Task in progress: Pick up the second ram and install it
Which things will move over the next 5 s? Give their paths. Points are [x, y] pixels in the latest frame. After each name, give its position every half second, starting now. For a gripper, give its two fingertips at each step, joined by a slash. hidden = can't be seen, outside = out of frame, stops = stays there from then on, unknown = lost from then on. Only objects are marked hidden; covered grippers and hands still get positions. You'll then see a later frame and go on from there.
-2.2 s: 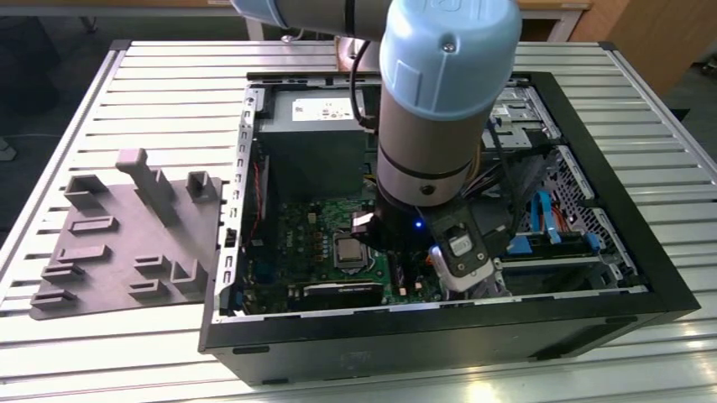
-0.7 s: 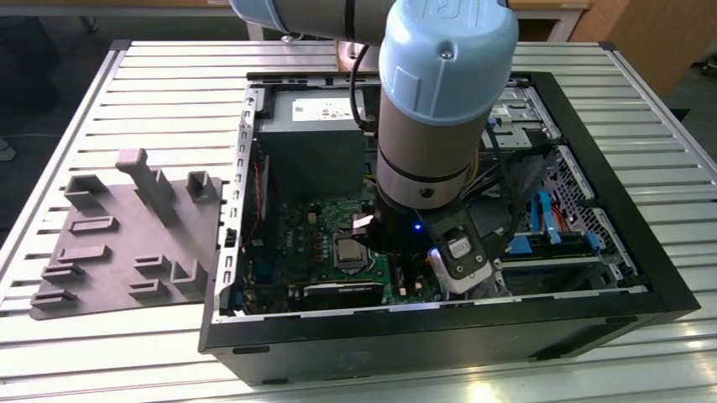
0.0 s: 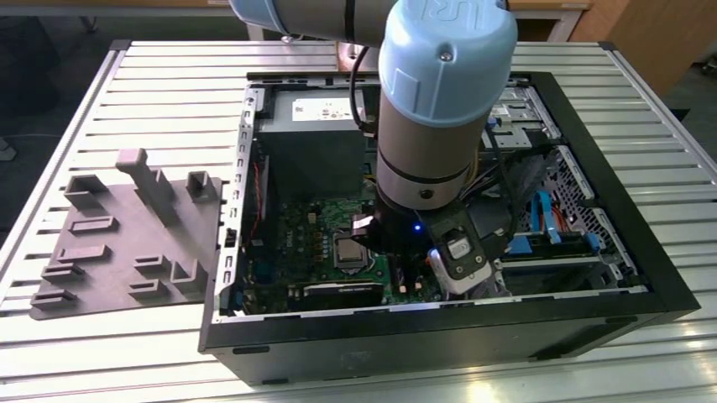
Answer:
gripper: [404, 265]/[403, 265] [404, 265]/[403, 265] [403, 265]/[403, 265] [404, 264]/[403, 264] [405, 260]/[404, 260] [406, 257]/[405, 257] [406, 257]/[405, 257] [406, 256]/[405, 256] [405, 253]/[405, 253] [405, 250]/[404, 250] [404, 245]/[403, 245]

